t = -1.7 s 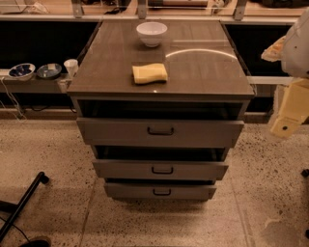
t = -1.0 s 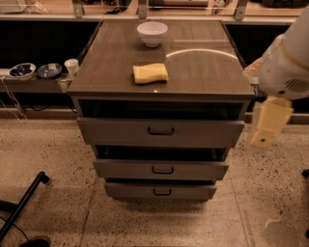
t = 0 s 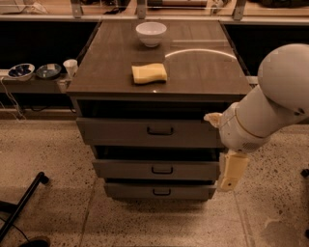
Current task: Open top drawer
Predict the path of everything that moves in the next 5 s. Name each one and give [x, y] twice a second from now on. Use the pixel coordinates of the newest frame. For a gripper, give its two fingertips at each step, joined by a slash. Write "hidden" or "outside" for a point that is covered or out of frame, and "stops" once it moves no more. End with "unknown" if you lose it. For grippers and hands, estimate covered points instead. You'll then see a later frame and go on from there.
robot gripper with yellow fingers: [224, 190]/[205, 118] [202, 186]/[184, 120] [181, 182]/[164, 123] [176, 177]/[161, 123] [172, 173]/[158, 123] [170, 170]/[156, 123] [170, 170]/[156, 125] [170, 170]/[156, 128] [168, 168]/[157, 130] [167, 166]/[157, 133] [166, 168]/[156, 136]

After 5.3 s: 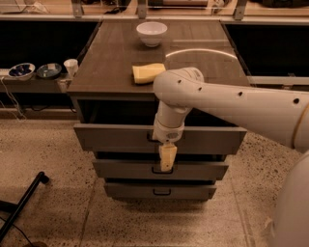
grey top drawer with black handle: [160, 128] [160, 131] [160, 134] [160, 138] [160, 141] [160, 147] [160, 150] stops
robot gripper with yellow fingers: [166, 170]/[155, 138] [166, 175]/[155, 143] [168, 184]/[156, 150] [172, 194]/[159, 157] [175, 204]/[162, 165] [179, 216]/[165, 175] [185, 226]/[169, 184] [181, 205]/[169, 170] [175, 170]/[167, 154] [172, 148]/[167, 144] [174, 151]/[169, 147]

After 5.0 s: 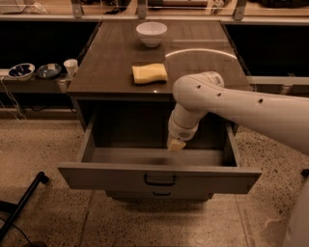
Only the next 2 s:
grey top drawer with black handle: [160, 150] [160, 150] [160, 154] [159, 158] [159, 162]
robot gripper with yellow fingers: [174, 151]/[169, 147] [176, 162]/[170, 159] [175, 172]/[168, 169] [173, 180]/[165, 176] [170, 185]/[164, 180]

